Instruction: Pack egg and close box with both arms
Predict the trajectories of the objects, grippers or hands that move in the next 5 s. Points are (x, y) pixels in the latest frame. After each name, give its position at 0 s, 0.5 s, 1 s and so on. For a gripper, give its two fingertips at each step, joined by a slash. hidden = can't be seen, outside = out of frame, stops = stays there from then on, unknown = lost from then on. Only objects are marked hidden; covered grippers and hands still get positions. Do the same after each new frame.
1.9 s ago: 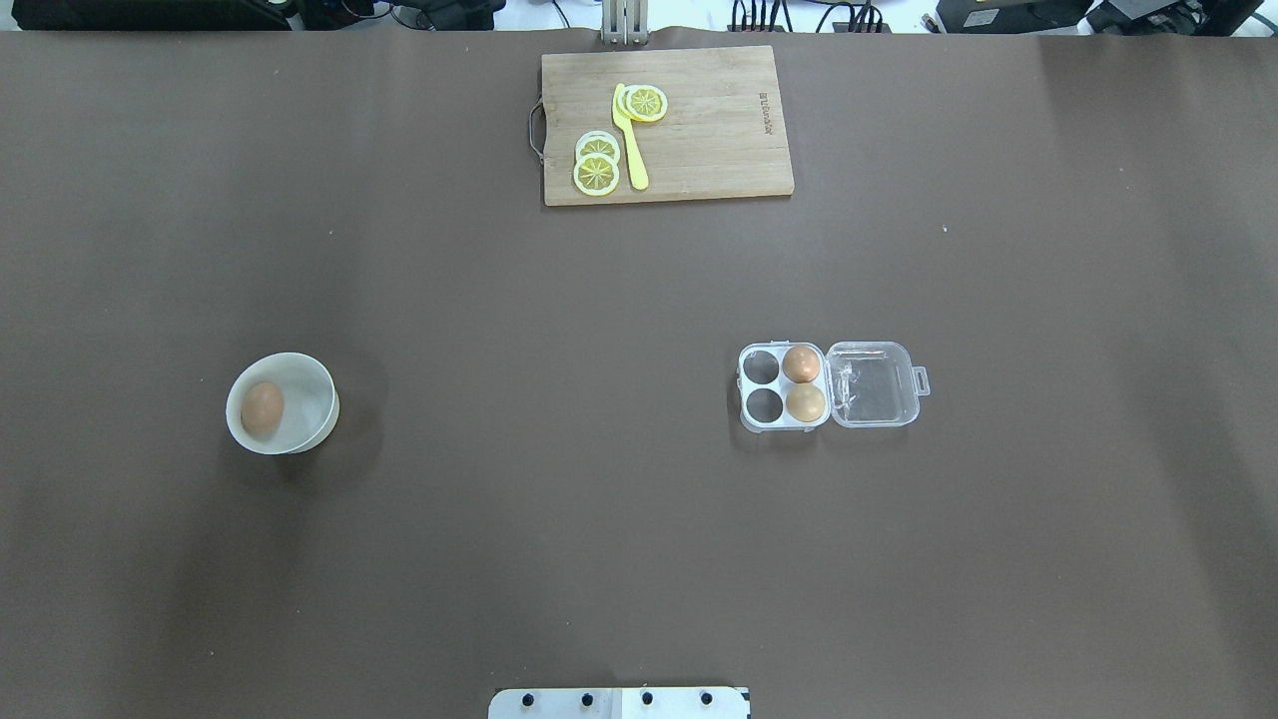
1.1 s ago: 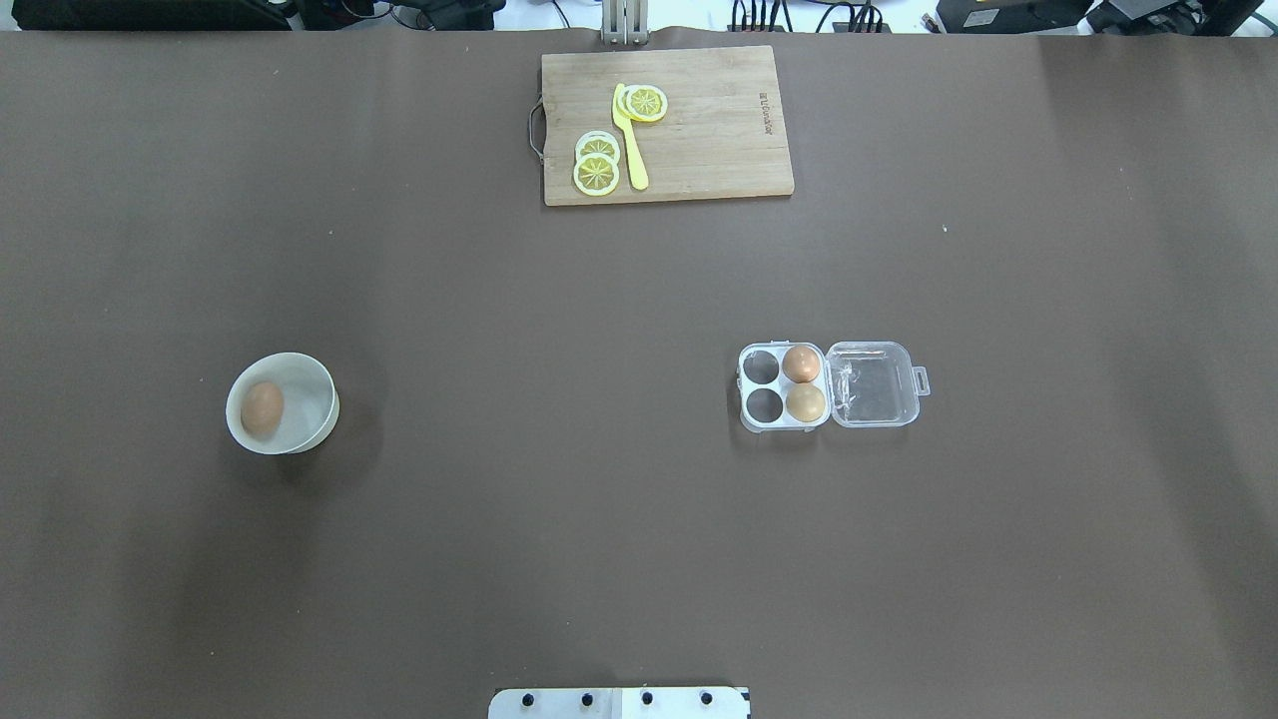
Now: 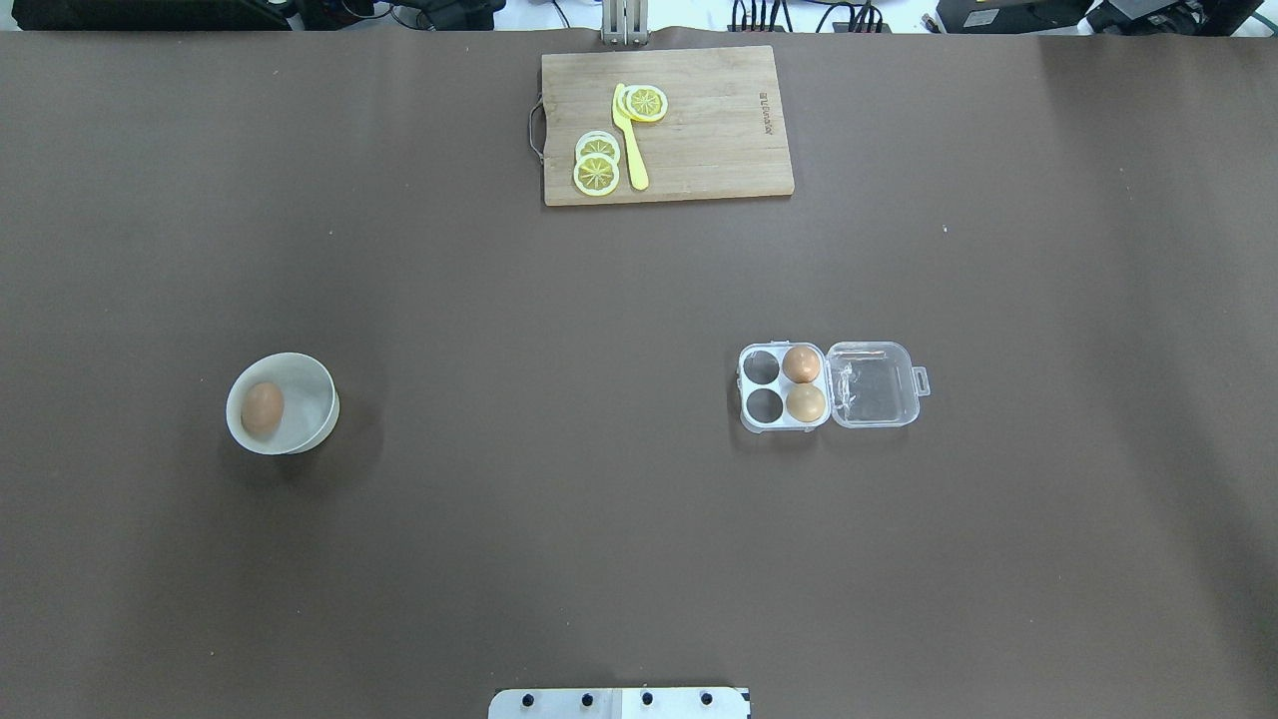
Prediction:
robot's left gripper: outside outside outside/(9, 174) (42, 186)/(99, 208) (94, 217)/(155, 231) (155, 254)/(214, 275) (211, 315)/(270, 346) (241, 369)/(299, 399) (259, 396)/(316, 415) stops
robot's right gripper: outside outside outside (1209, 289)/outside (1143, 297)/(1225, 307) (1096, 313)/(1178, 324) (1060, 319)/(1141, 332) stops

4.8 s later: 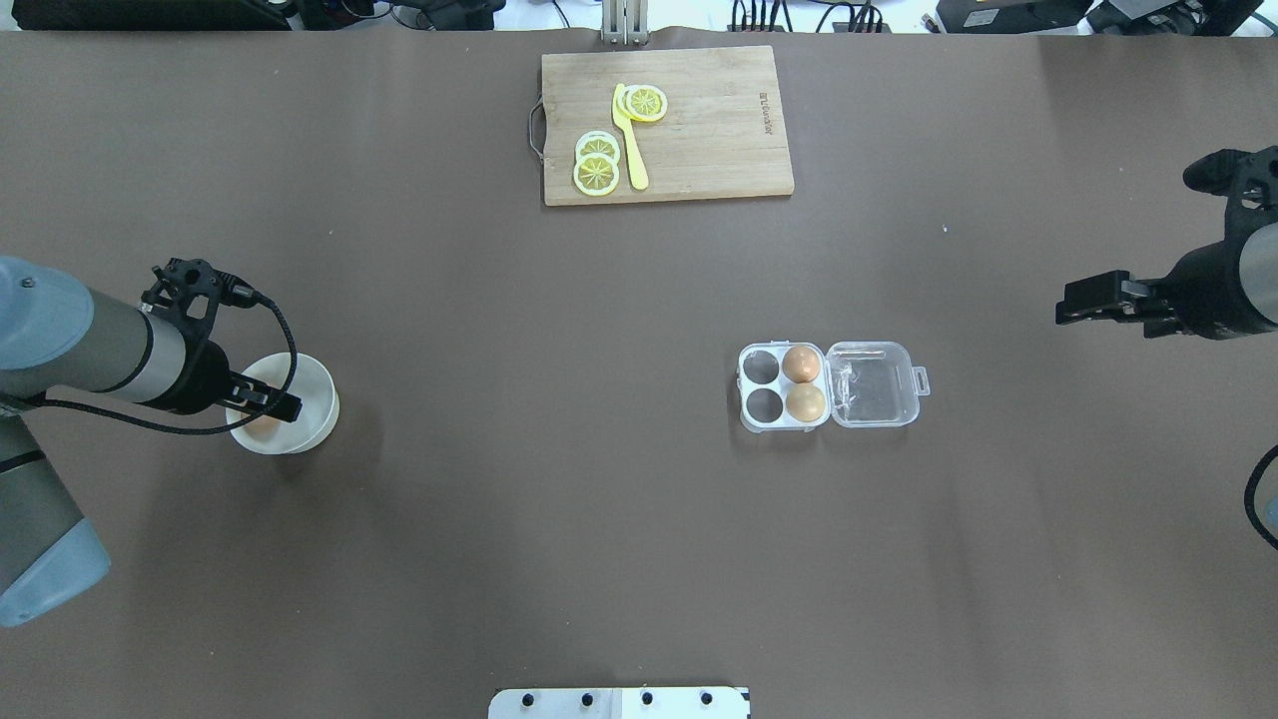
brown egg: (262, 407) (262, 407) (262, 407) (262, 407) (267, 410) (274, 413) (283, 411) (291, 408) (355, 381) (464, 360) (581, 342)
robot's left gripper: (258, 399)/(308, 416) (256, 400)/(306, 417) (255, 400)/(306, 416) (261, 401)/(311, 417) (261, 405)/(309, 420) (278, 415)/(312, 426) (285, 417)/(317, 426) (292, 406)/(323, 417) (357, 375)/(387, 388) (463, 339)/(492, 350) (586, 342)/(612, 354)

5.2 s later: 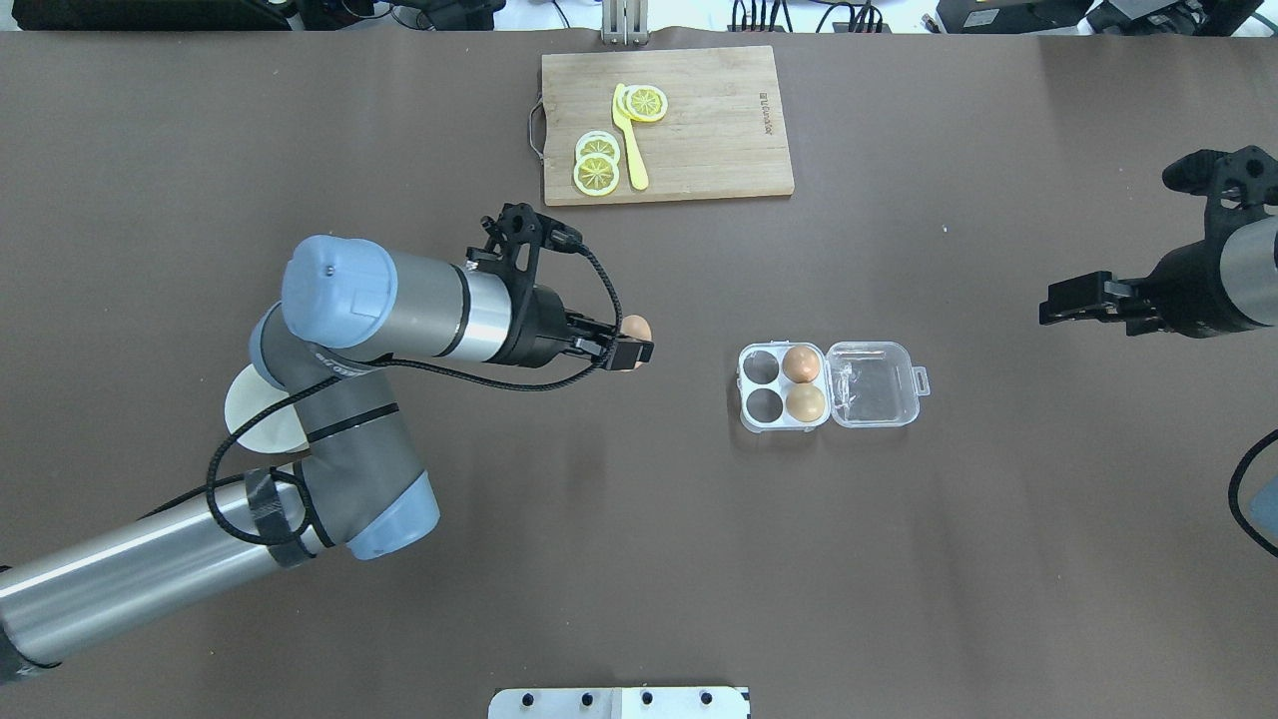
brown egg: (631, 340) (690, 343) (737, 361) (769, 384) (784, 380) (773, 370) (763, 377) (763, 392) stops
robot's left gripper: (624, 338)/(651, 351) (701, 329)/(729, 343) (738, 356)/(763, 376) (777, 381)/(800, 409) (792, 361)/(816, 391) (773, 356)/(796, 385) (764, 367)/(787, 396) (766, 385)/(788, 415) stops
robot's right gripper: (1045, 317)/(1126, 327) (1043, 315)/(1123, 325) (1039, 317)/(1119, 328) (1014, 321)/(1092, 331) (993, 315)/(1068, 328) (981, 311)/(1056, 326) stops

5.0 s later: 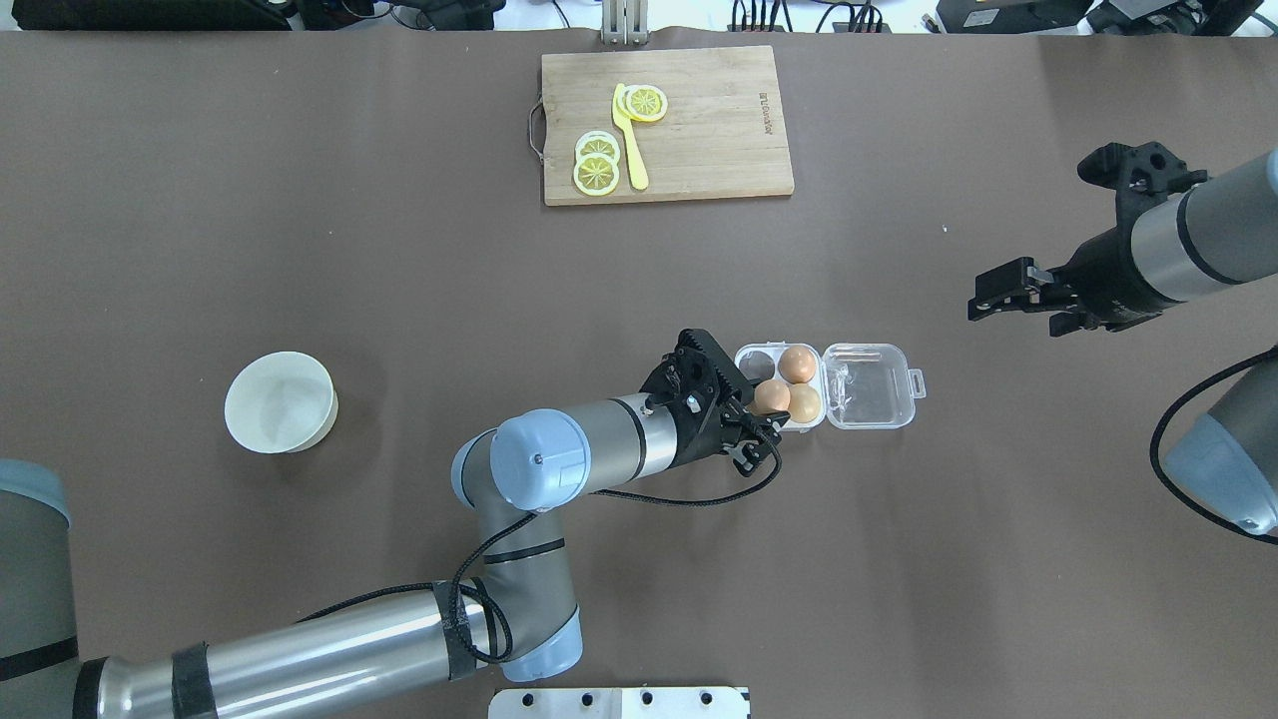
robot's left gripper: (773, 388)/(797, 417) (765, 378)/(808, 429) (757, 352)/(808, 407) (758, 353)/(780, 366) (736, 379)/(736, 379) (720, 400)/(720, 400) (717, 393)/(717, 393) (721, 391)/(721, 391) stops
robot's right gripper: (975, 313)/(1050, 328) (975, 313)/(1050, 328) (975, 313)/(1050, 327) (976, 311)/(1051, 326) (978, 307)/(1053, 322) (974, 300)/(1047, 319) (968, 303)/(1038, 321) (958, 312)/(1023, 330) (957, 313)/(1017, 334) (965, 319)/(1013, 341) (965, 333)/(1004, 353)

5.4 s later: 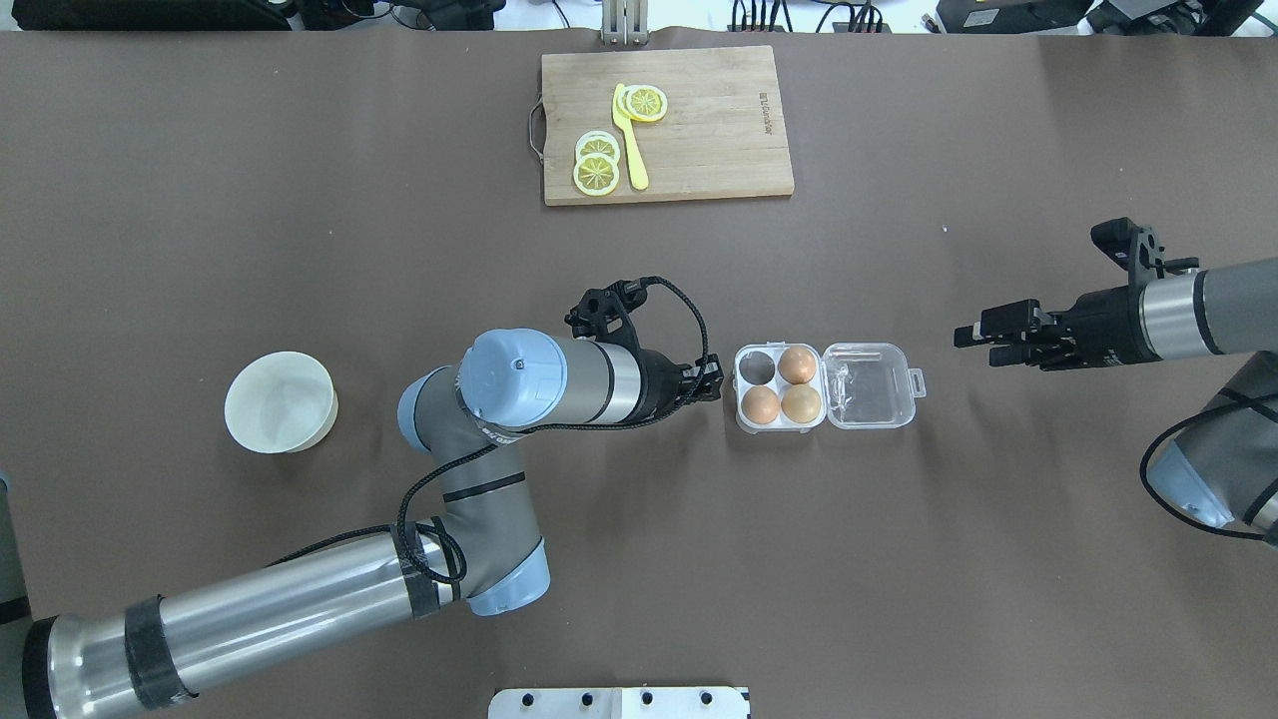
robot's right gripper: (960, 340)/(992, 358) (958, 342)/(991, 360) (958, 341)/(991, 360) (952, 352)/(979, 366) (932, 372)/(956, 383) (922, 384)/(935, 390) (918, 384)/(927, 388) (920, 385)/(923, 386) (919, 382)/(919, 383) (914, 378)/(915, 378) (912, 372)/(913, 372)

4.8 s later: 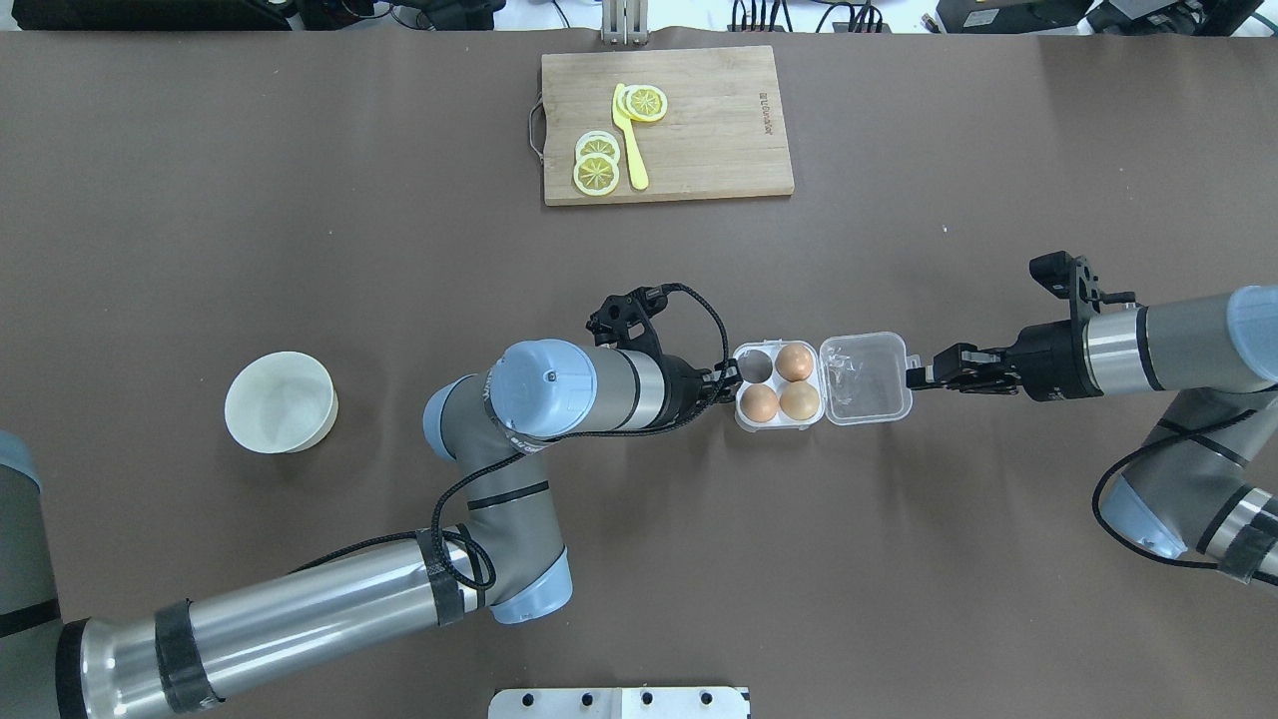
clear plastic egg box: (823, 382) (826, 378) (827, 376) (824, 374) (819, 372) (816, 372) (811, 372) (805, 373) (799, 375) (795, 378) (791, 381)
robot's right gripper: (912, 375)/(913, 375) (912, 368)/(913, 369) (911, 361)/(912, 361) (904, 353)/(905, 353) (894, 347)/(895, 348) (869, 334)/(881, 339) (850, 325)/(862, 331) (836, 332)/(849, 338) (810, 337)/(823, 343) (786, 351)/(799, 356) (768, 360)/(782, 365)

